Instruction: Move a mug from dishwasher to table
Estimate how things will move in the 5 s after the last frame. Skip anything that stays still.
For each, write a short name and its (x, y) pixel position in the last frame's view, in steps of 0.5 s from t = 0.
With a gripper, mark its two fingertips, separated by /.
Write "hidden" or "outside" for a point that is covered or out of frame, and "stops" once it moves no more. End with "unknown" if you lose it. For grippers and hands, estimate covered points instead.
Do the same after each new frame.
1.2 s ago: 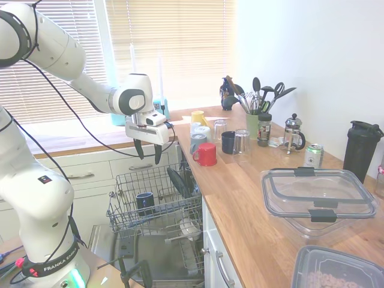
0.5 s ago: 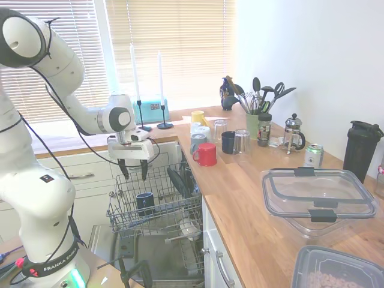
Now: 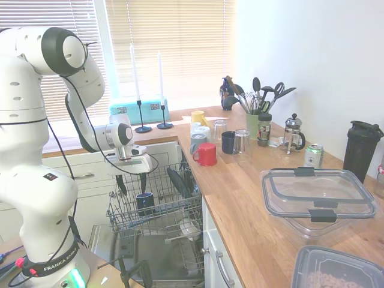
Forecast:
dark blue mug: (145, 204) (145, 204) (145, 204) (145, 204) (145, 204) (146, 204) (147, 203) (148, 202) (149, 200) (146, 192) (142, 176)
gripper: (150, 191)/(133, 192) (150, 194)/(134, 197) (157, 204)/(141, 207) (161, 203)/(144, 207) (163, 206)/(147, 209) (164, 205)/(148, 209) (162, 206)/(150, 208) (159, 207)/(154, 207) (155, 206)/(155, 206) (153, 200)/(152, 200) (145, 181)/(144, 182)

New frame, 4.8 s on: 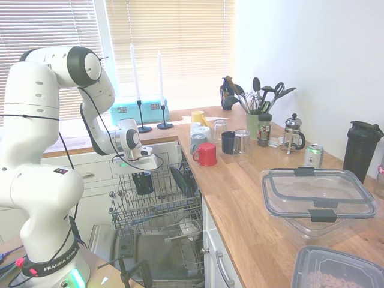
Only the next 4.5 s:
dark blue mug: (143, 182) (140, 165) (144, 145) (153, 129) (163, 127) (156, 131) (172, 134) (181, 131) (187, 133) (193, 134)
gripper: (150, 189)/(149, 189) (145, 173)/(144, 173) (148, 152)/(148, 152) (158, 133)/(157, 133) (166, 133)/(166, 133) (160, 137)/(159, 137) (175, 139)/(175, 139) (183, 137)/(183, 137) (190, 140)/(190, 140) (195, 141)/(194, 141)

